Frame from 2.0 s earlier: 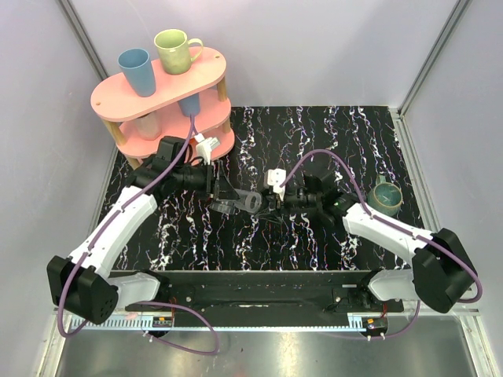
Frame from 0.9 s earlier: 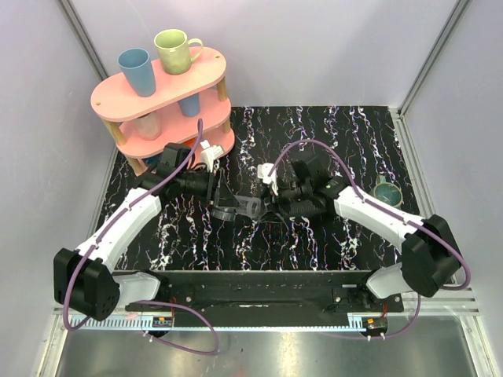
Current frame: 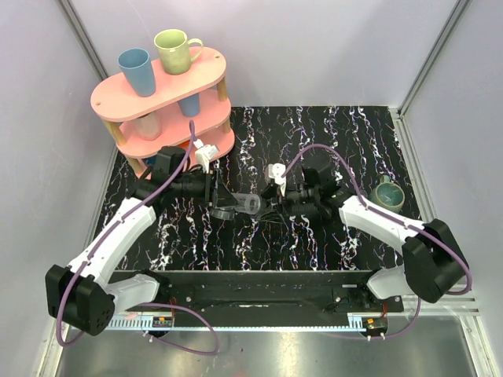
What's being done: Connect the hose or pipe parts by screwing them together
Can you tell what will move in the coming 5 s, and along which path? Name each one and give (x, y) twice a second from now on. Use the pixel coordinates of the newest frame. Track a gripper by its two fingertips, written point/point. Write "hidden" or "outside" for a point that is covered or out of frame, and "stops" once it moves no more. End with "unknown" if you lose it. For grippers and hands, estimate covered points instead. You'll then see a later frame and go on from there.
clear plastic pipe fitting: (234, 205) (208, 198) (204, 203) (204, 205) (204, 205) (205, 206) (205, 207) (206, 207) (206, 208) (208, 209) (212, 209)
grey corrugated hose: (316, 206) (304, 214) (301, 223) (300, 225) (300, 225) (300, 225) (300, 225) (300, 225) (300, 225) (299, 221) (300, 217)
robot's left gripper: (230, 200)/(238, 202) (200, 194)/(211, 192) (197, 203)/(209, 200) (197, 204)/(209, 201) (197, 204)/(209, 201) (198, 206)/(209, 203) (199, 207)/(210, 203) (199, 206)/(211, 202) (199, 206)/(210, 202) (199, 207)/(210, 203) (206, 207)/(215, 205)
robot's right gripper: (257, 216)/(257, 199) (244, 227)/(245, 210) (235, 241)/(235, 221) (234, 244)/(232, 218) (238, 243)/(237, 216) (238, 241)/(239, 215) (237, 242)/(238, 217) (236, 242)/(237, 219) (233, 240)/(233, 218) (233, 230)/(232, 210) (239, 223)/(235, 203)

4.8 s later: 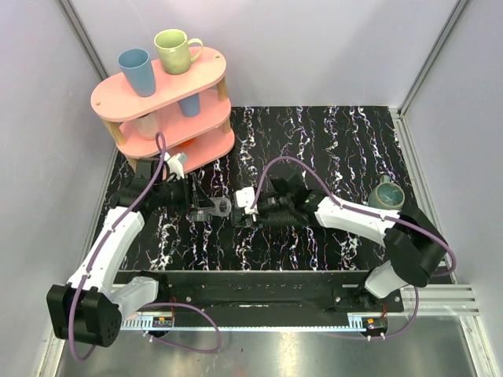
clear plastic pipe fitting: (210, 209) (215, 209) (219, 209) (219, 207) (222, 209) (227, 216) (232, 222) (235, 225) (237, 226) (239, 228) (241, 231)
grey corrugated hose: (299, 218) (301, 217) (304, 216) (305, 215) (307, 216) (310, 219) (315, 222) (317, 224) (318, 225) (320, 226) (320, 229)
robot's left gripper: (204, 208)/(214, 205) (208, 205)/(217, 204) (215, 206)/(222, 206) (214, 203)/(222, 203) (219, 207)/(227, 207) (222, 211)/(229, 212) (231, 216)/(236, 221) (233, 216)/(236, 226) (237, 218)/(239, 232) (239, 218)/(240, 233) (241, 221)/(242, 235)
robot's right gripper: (236, 223)/(233, 203) (239, 220)/(236, 199) (242, 220)/(240, 199) (244, 219)/(242, 197) (245, 219)/(243, 198) (247, 223)/(245, 202) (254, 231)/(251, 212) (255, 234)/(250, 215) (258, 236)/(252, 219) (259, 235)/(254, 219) (262, 234)/(258, 213)

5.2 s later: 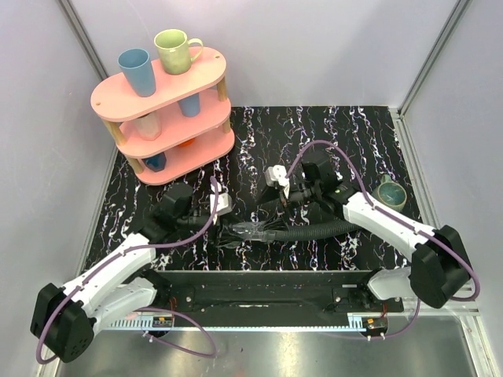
clear plastic pipe fitting: (242, 232) (239, 220) (235, 206) (234, 205) (233, 207) (234, 207) (238, 208) (241, 216) (236, 202) (234, 196) (233, 199)
grey corrugated hose: (321, 230) (317, 215) (310, 193) (309, 192) (309, 195) (309, 195) (314, 203) (317, 207) (316, 203) stops
robot's left gripper: (243, 223)/(245, 237) (233, 207)/(239, 213) (229, 203)/(234, 200) (229, 207)/(235, 202) (230, 208)/(235, 202) (230, 208)/(235, 202) (236, 203)/(242, 208) (239, 208)/(242, 220) (237, 196)/(244, 197) (231, 195)/(237, 190) (231, 196)/(237, 190)
robot's right gripper: (260, 229)/(255, 204) (261, 214)/(263, 183) (262, 215)/(266, 184) (252, 216)/(253, 186) (250, 216)/(251, 185) (253, 218)/(254, 192) (258, 217)/(257, 198) (260, 226)/(257, 207) (267, 218)/(269, 186) (263, 218)/(266, 187) (253, 214)/(254, 186)

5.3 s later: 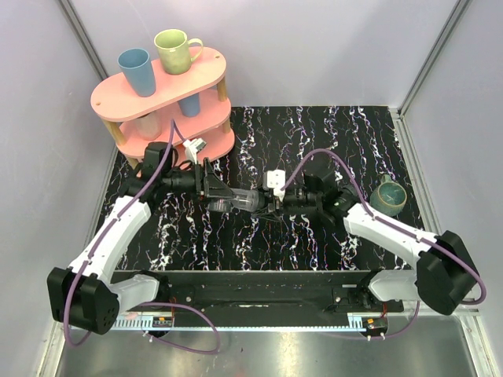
grey corrugated hose: (314, 204) (316, 207) (317, 206) (316, 204) (315, 202) (315, 199) (314, 196) (315, 204) (318, 211) (321, 217) (321, 218)
robot's left gripper: (231, 198)/(236, 194) (233, 193)/(238, 202) (234, 191)/(240, 199) (234, 196)/(241, 202) (230, 199)/(237, 200) (232, 198)/(239, 194) (234, 196)/(240, 191) (233, 192)/(238, 190) (234, 193)/(239, 197) (239, 194)/(244, 201) (236, 200)/(242, 201)
robot's right gripper: (251, 212)/(252, 192) (252, 215)/(250, 199) (259, 205)/(265, 183) (259, 200)/(265, 177) (264, 207)/(269, 175) (261, 219)/(262, 187) (252, 215)/(253, 187) (249, 211)/(252, 191) (251, 216)/(251, 198) (255, 202)/(257, 184) (263, 197)/(271, 172)

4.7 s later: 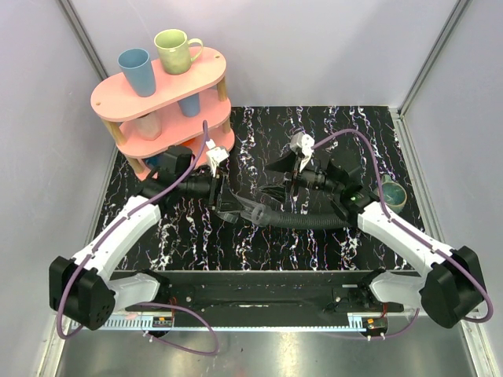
clear plastic pipe fitting: (243, 210) (235, 199) (233, 199) (233, 200) (233, 199) (233, 197) (233, 197) (233, 201) (231, 200) stops
robot's left gripper: (240, 202)/(245, 207) (229, 194)/(236, 192) (230, 195)/(236, 190) (230, 197)/(237, 191) (230, 193)/(236, 190) (230, 192)/(236, 189) (230, 193)/(236, 189) (230, 196)/(236, 192) (229, 195)/(235, 192) (228, 194)/(233, 190) (225, 194)/(231, 189)
robot's right gripper: (258, 187)/(265, 166) (263, 209)/(268, 181) (252, 219)/(255, 190) (249, 220)/(252, 192) (244, 218)/(247, 191) (254, 213)/(260, 183) (255, 218)/(260, 189) (247, 224)/(251, 198) (253, 219)/(260, 191) (256, 221)/(261, 191) (247, 218)/(251, 190)

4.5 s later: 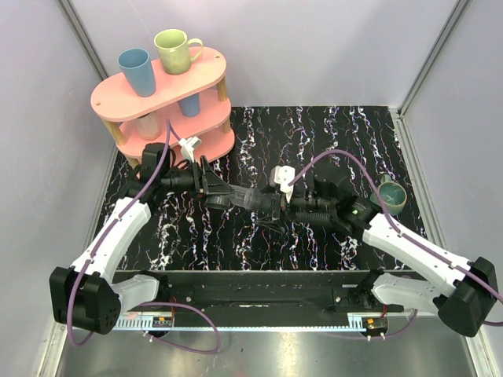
robot's right gripper: (256, 221)/(260, 191) (247, 218)/(251, 189) (245, 223)/(248, 196) (255, 219)/(262, 191) (255, 221)/(259, 191) (247, 217)/(251, 188) (243, 222)/(246, 196) (250, 220)/(255, 192) (256, 222)/(260, 191) (247, 219)/(252, 191) (245, 224)/(249, 197)

